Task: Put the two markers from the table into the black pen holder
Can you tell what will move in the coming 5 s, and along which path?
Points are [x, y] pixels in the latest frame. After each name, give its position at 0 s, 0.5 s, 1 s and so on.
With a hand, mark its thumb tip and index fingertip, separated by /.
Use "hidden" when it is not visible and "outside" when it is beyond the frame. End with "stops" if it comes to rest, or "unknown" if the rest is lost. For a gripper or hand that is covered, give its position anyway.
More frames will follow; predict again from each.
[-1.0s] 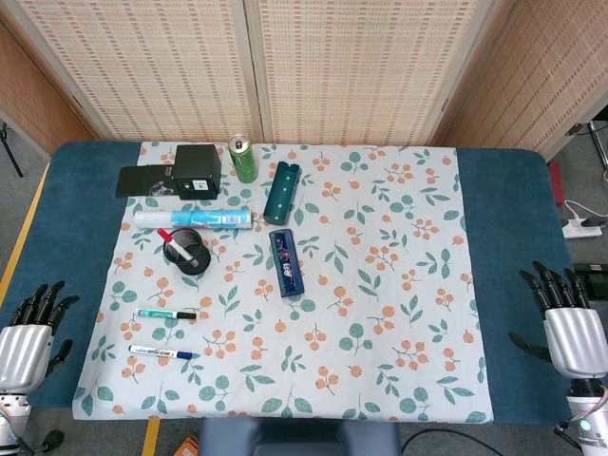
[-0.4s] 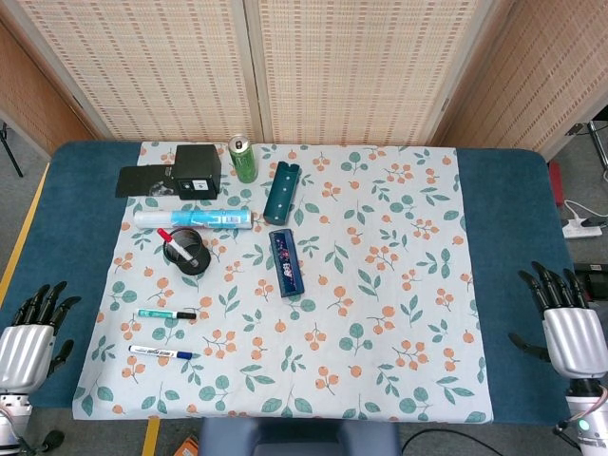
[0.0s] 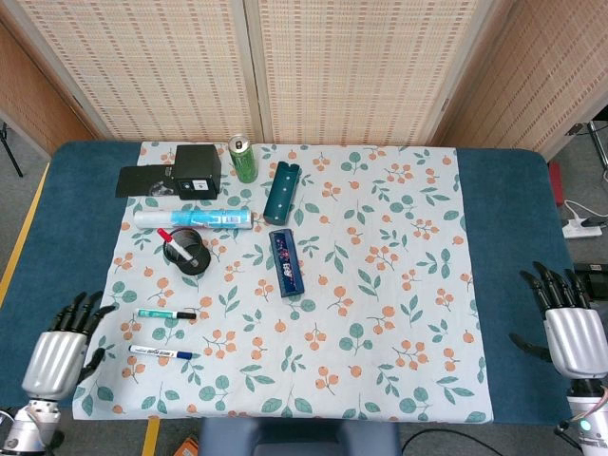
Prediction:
white marker with blue cap: [161, 352] [161, 352] [161, 352] [161, 352] [161, 352] [160, 353] [158, 352] [156, 339] [165, 299] [187, 254] [194, 237]
left robot hand: [102, 350]/[114, 308] [194, 374]/[213, 339] [187, 359]/[200, 337] [180, 360]/[191, 342] [175, 361]/[185, 346] [172, 360]/[179, 350] [170, 359]/[176, 349] [167, 347]/[172, 338] [174, 305]/[180, 294] [195, 259]/[201, 242] [200, 240]/[201, 227]
right robot hand: [510, 334]/[521, 272] [509, 334]/[520, 272] [511, 334]/[522, 272] [512, 334]/[523, 272] [512, 333]/[524, 272] [515, 333]/[526, 273] [517, 333]/[527, 274] [517, 333]/[528, 274] [520, 332]/[532, 273] [523, 332]/[536, 272] [523, 332]/[537, 273]

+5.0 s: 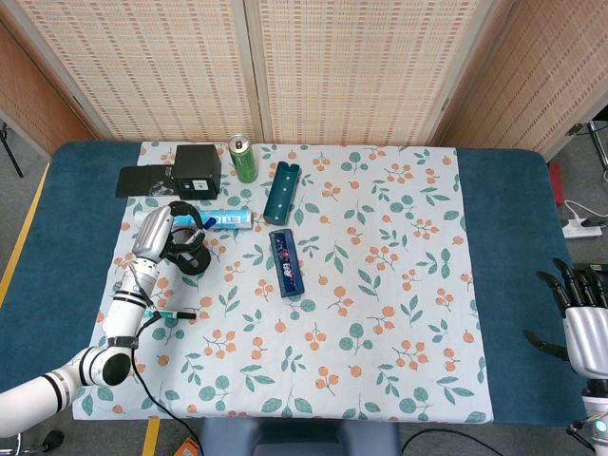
white marker with blue cap: [194, 237] [189, 252] [189, 251] stops
green marker with black cap: [166, 314] [166, 314] [166, 314] [166, 314] [166, 315] [165, 315] [162, 315] [168, 291] [184, 243] [187, 241] [192, 246]
left robot hand: [200, 240]/[201, 227] [193, 243]/[199, 205] [171, 264]/[181, 238] [163, 329]/[173, 307] [178, 331]/[187, 315] [182, 326]/[192, 318] [181, 323]/[188, 316] [189, 300]/[194, 292] [200, 258]/[208, 243] [198, 244]/[204, 230] [194, 247]/[204, 222]

